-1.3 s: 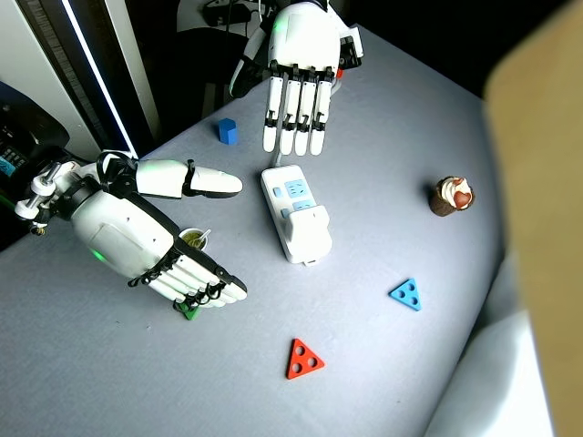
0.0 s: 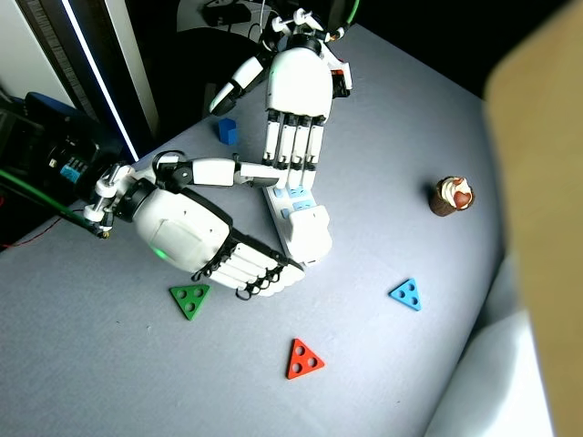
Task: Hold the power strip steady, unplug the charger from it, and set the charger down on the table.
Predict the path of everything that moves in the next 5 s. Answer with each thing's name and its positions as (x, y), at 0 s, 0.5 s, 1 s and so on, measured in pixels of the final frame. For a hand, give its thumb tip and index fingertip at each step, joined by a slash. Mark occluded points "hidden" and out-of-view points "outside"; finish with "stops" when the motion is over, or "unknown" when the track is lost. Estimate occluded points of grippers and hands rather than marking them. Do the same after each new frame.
white charger: (309, 231) (309, 231) (309, 231) (309, 231) (309, 231) (309, 231) (307, 229) (304, 227) (300, 228) (293, 229) (304, 201)
left robot hand: (285, 178)/(303, 272) (288, 183)/(313, 268) (290, 188)/(324, 264) (297, 196)/(332, 264) (303, 200)/(338, 260) (306, 202)/(340, 261) (303, 202)/(333, 249) (301, 203)/(325, 237) (297, 204)/(317, 233) (291, 206)/(308, 235) (302, 181)/(321, 209)
right robot hand: (213, 112)/(267, 183) (216, 121)/(269, 189) (219, 129)/(270, 195) (221, 136)/(271, 198) (220, 136)/(271, 198) (220, 136)/(271, 198) (218, 133)/(268, 197) (216, 130)/(264, 195) (213, 129)/(261, 194) stops

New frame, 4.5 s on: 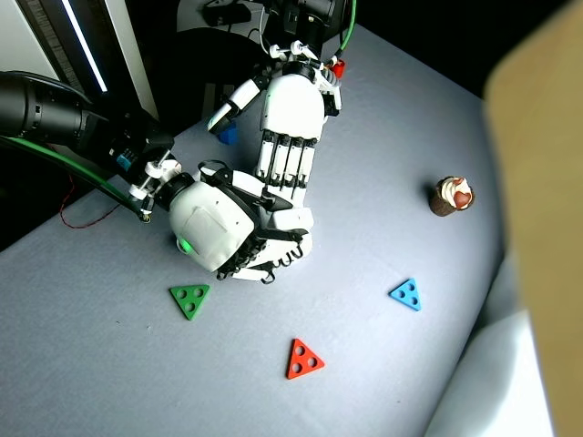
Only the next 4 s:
white charger: (293, 229) (304, 201) (272, 209) hidden hidden hidden (233, 259) stops
left robot hand: (291, 206)/(308, 235) (302, 181)/(321, 209) (271, 188)/(297, 215) (255, 207)/(283, 216) (248, 188)/(290, 213) (240, 170)/(297, 209) (232, 151)/(300, 202) (222, 131)/(297, 188) (212, 111)/(293, 175)
right robot hand: (210, 129)/(259, 194) (210, 128)/(260, 194) (211, 128)/(261, 194) (212, 128)/(261, 194) (212, 128)/(261, 194) (212, 128)/(261, 194) (216, 122)/(268, 191) (225, 110)/(284, 182) (233, 97)/(301, 174)

